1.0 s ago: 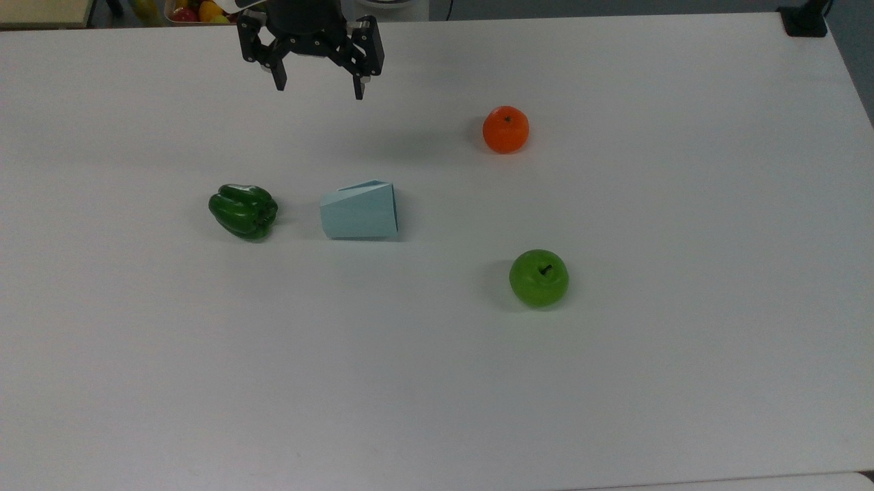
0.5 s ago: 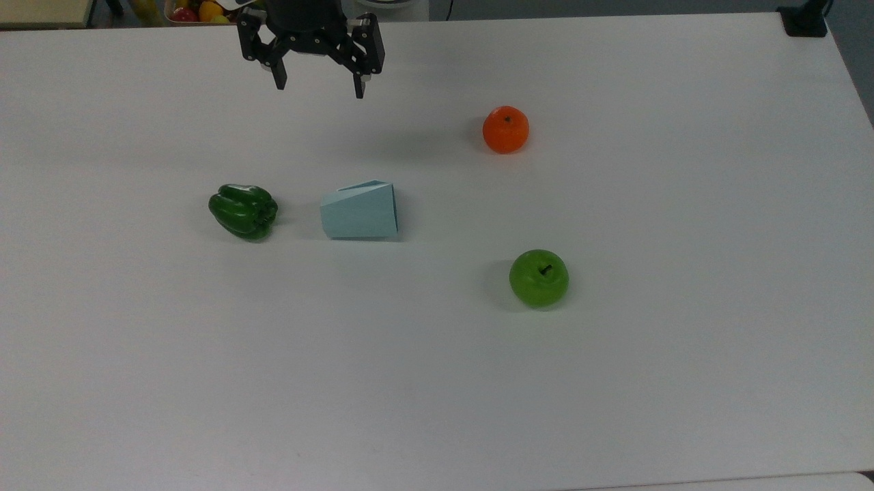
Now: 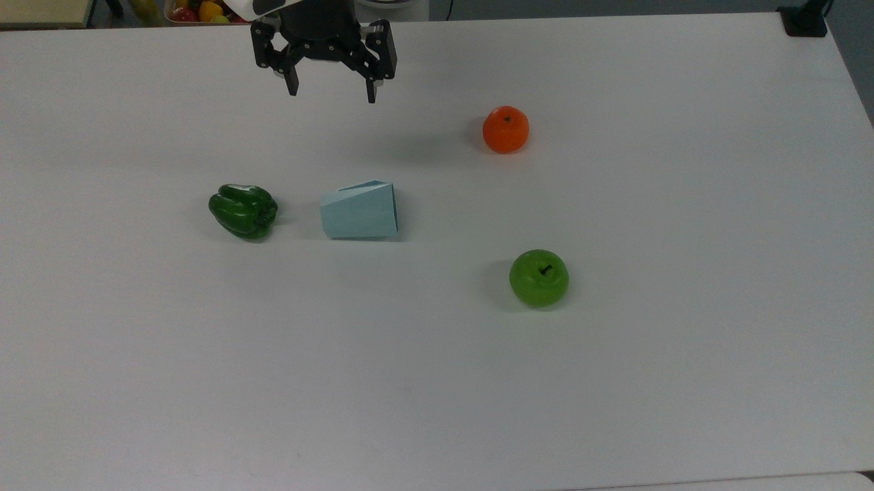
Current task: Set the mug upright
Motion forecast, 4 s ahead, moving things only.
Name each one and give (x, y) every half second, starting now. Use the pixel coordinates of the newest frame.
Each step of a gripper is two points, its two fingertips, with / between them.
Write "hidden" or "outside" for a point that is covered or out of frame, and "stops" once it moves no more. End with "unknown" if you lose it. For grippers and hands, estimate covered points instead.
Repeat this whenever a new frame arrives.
light blue faceted mug: (361, 211) (361, 211) (361, 211) (360, 211) (360, 211) (384, 208) (410, 219) (415, 224) (415, 224)
gripper: (296, 91)/(367, 98) (325, 104)/(394, 120) (353, 166)/(409, 179) (355, 192)/(401, 199) (353, 205)/(369, 208) (362, 202)/(364, 202) (382, 213)/(385, 213) (384, 217)/(394, 219) (360, 210)/(418, 217)

